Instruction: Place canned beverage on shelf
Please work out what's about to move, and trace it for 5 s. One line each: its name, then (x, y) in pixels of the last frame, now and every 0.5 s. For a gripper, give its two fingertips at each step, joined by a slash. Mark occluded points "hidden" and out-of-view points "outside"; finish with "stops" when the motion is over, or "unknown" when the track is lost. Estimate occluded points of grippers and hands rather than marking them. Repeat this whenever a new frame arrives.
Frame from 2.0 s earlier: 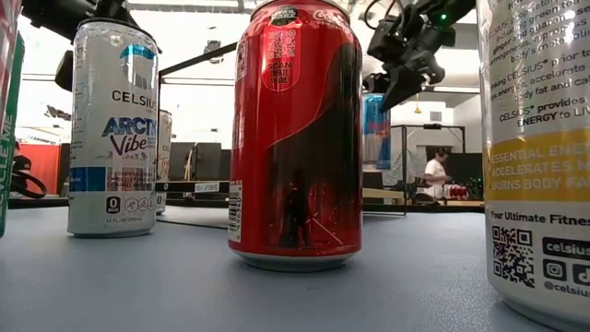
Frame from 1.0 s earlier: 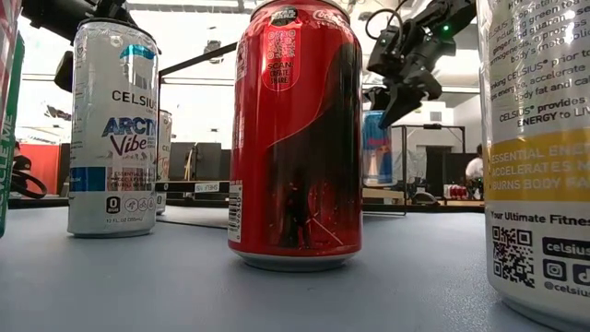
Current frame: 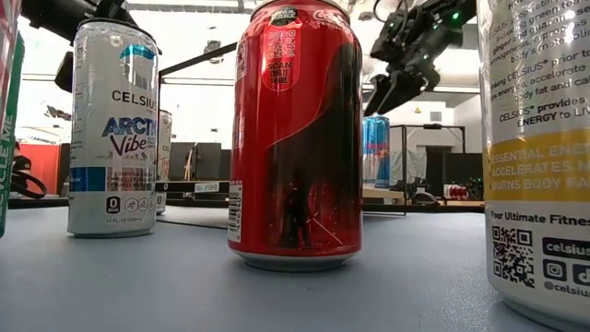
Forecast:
robot's right gripper: (376, 112)/(365, 114) (404, 93)/(402, 94) (397, 122)/(397, 122) (389, 138)/(389, 138) (384, 136)/(384, 136) (382, 130)/(382, 130) (380, 127)/(380, 127) (373, 83)/(373, 83) (368, 107)/(368, 107) (382, 117)/(382, 117) (359, 113)/(359, 113)

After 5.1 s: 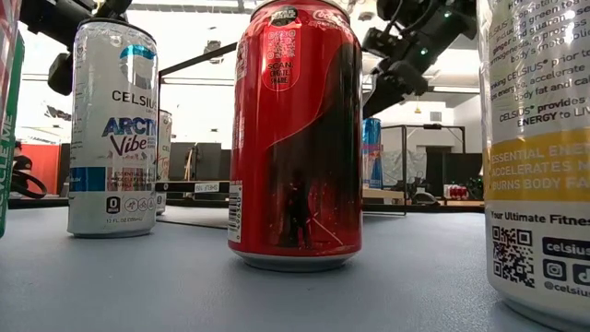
robot's right gripper: (357, 118)/(357, 118) (370, 131)/(370, 131) (380, 136)/(380, 136) (378, 91)/(378, 91) (352, 98)/(352, 98) (330, 103)/(330, 103) (330, 119)/(330, 119) (335, 122)/(335, 122) (336, 120)/(336, 120) (345, 28)/(345, 28) outside/(444, 10)

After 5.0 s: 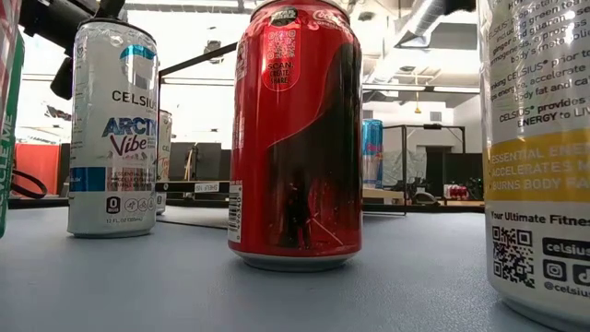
green Sprite can: hidden hidden hidden hidden hidden hidden hidden hidden hidden (430, 123) (395, 131)
robot's left gripper: (150, 74)/(161, 54) (153, 77)/(163, 55) (154, 83)/(165, 61) (156, 91)/(168, 70) stops
robot's right gripper: outside/(444, 10) outside outside outside outside outside outside outside outside (495, 83)/(462, 87) (388, 89)/(365, 90)

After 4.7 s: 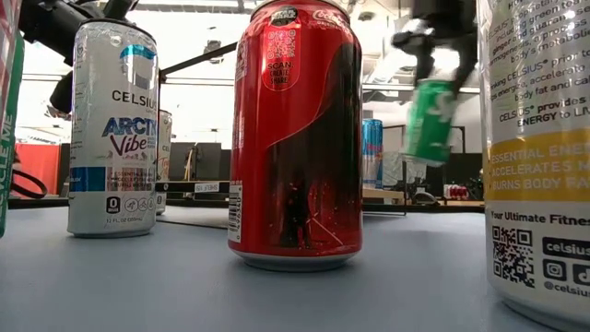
green Sprite can: (430, 123) (372, 136) (358, 143) (355, 148) (352, 150) stops
robot's right gripper: (444, 93)/(417, 93) (377, 108)/(352, 109) (368, 125)/(342, 121) (372, 127)/(343, 124) (366, 127)/(338, 123) (367, 127)/(338, 123) (366, 124)/(337, 121) (368, 122)/(333, 119) (357, 98)/(327, 95) (376, 66)/(366, 75) (369, 105)/(369, 105)

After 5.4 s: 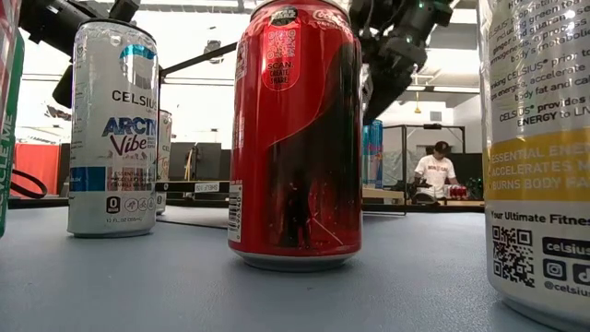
robot's right gripper: (362, 123)/(362, 123) (347, 122)/(347, 122) (332, 106)/(332, 106) (336, 135)/(336, 135) (333, 137)/(333, 137) (322, 130)/(322, 130) (323, 134)/(323, 134) (314, 127)/(314, 127) (322, 131)/(322, 131) (320, 133)/(320, 133) (329, 119)/(329, 119)

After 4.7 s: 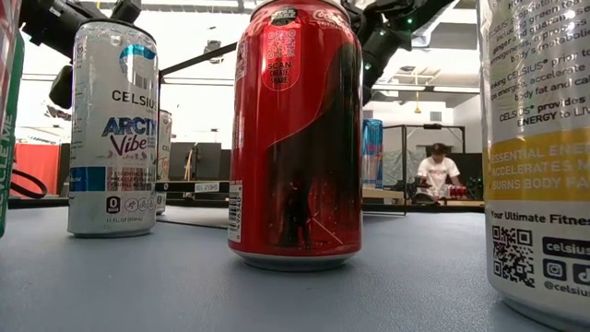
robot's right gripper: (321, 134)/(321, 134) (363, 89)/(363, 89) outside outside outside outside/(586, 28) outside/(562, 36) outside/(548, 37) outside/(545, 35) outside/(518, 26) outside/(518, 55)

